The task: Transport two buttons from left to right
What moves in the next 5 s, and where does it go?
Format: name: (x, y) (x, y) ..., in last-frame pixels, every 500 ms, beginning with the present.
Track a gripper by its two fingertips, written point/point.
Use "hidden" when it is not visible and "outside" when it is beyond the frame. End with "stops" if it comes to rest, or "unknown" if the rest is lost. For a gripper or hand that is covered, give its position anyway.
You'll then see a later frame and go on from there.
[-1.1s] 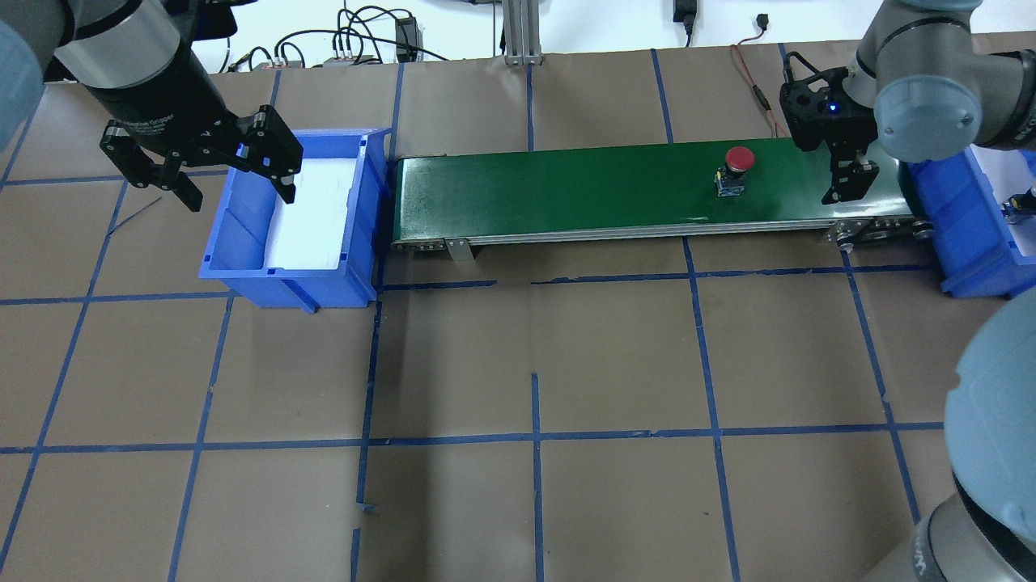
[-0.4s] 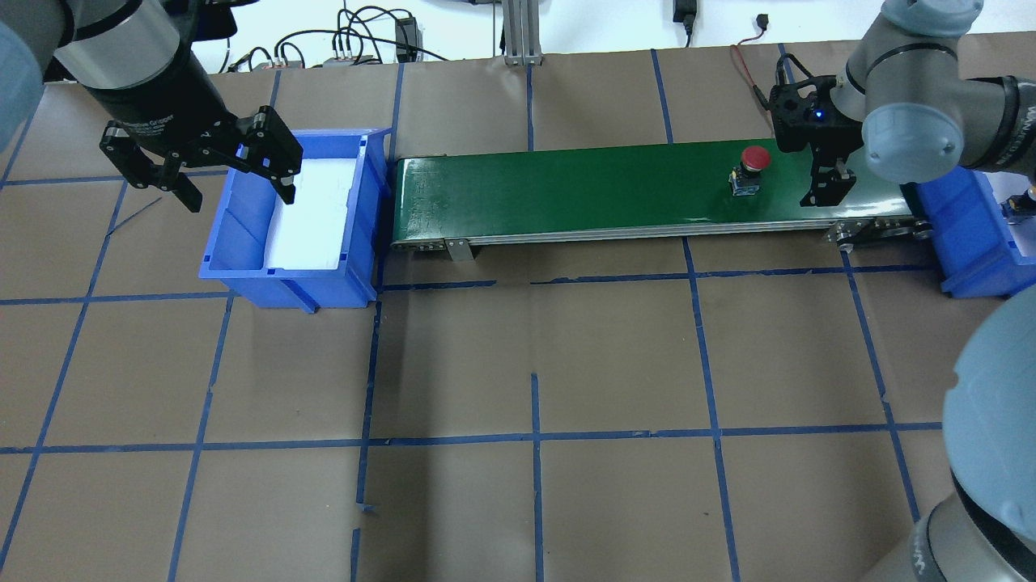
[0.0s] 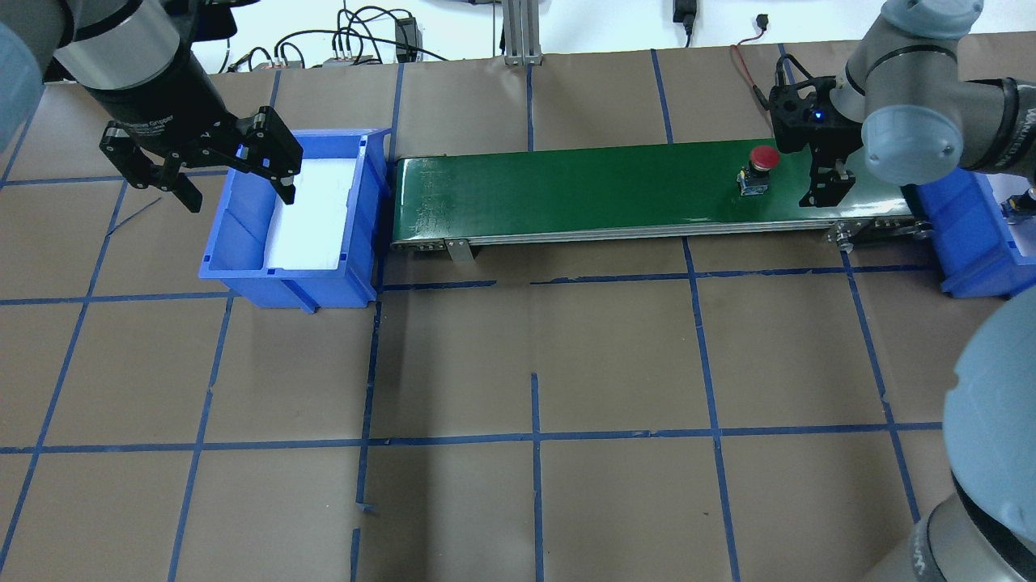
red push button: (758, 170) (766, 170) (776, 170) (786, 170) (794, 170) (802, 173) (846, 145) (969, 118) (1014, 142) (997, 166) (990, 171)
robot's right gripper: (806, 203)/(795, 153) (802, 204)/(790, 154) (801, 207)/(788, 158) (800, 208)/(788, 159) (799, 207)/(788, 161) (800, 196)/(794, 174) (837, 170)/(831, 150) (979, 135)/(969, 114) (1012, 161)/(1001, 140) (984, 192)/(973, 173) (976, 200)/(965, 181)

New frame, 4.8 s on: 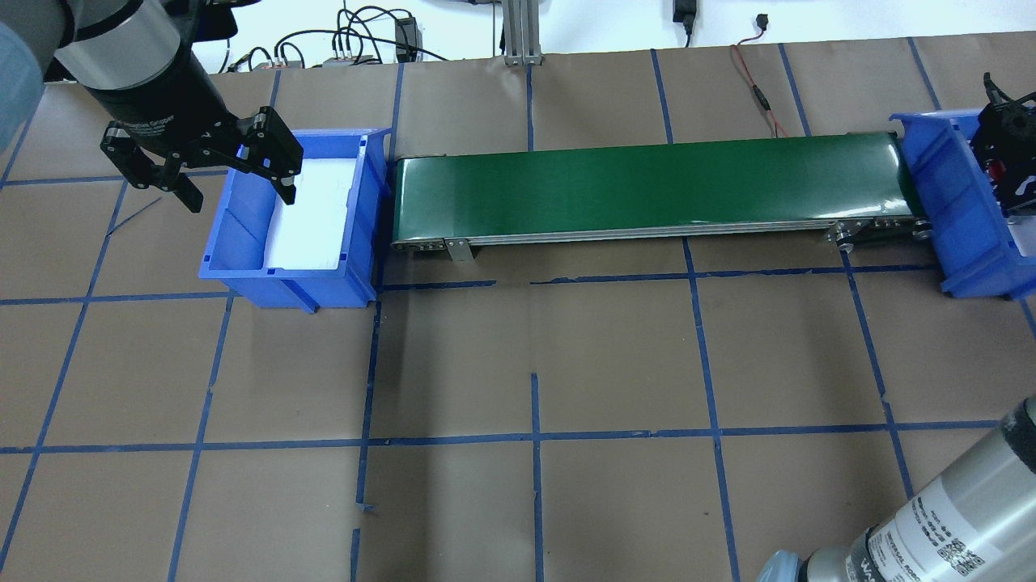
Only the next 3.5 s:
robot's right gripper: (978, 198)/(967, 178) (987, 206)/(967, 171) outside/(1025, 131) outside (1010, 204)/(1007, 139) (786, 204)/(823, 144) (723, 169)/(799, 133) (710, 158)/(800, 151)

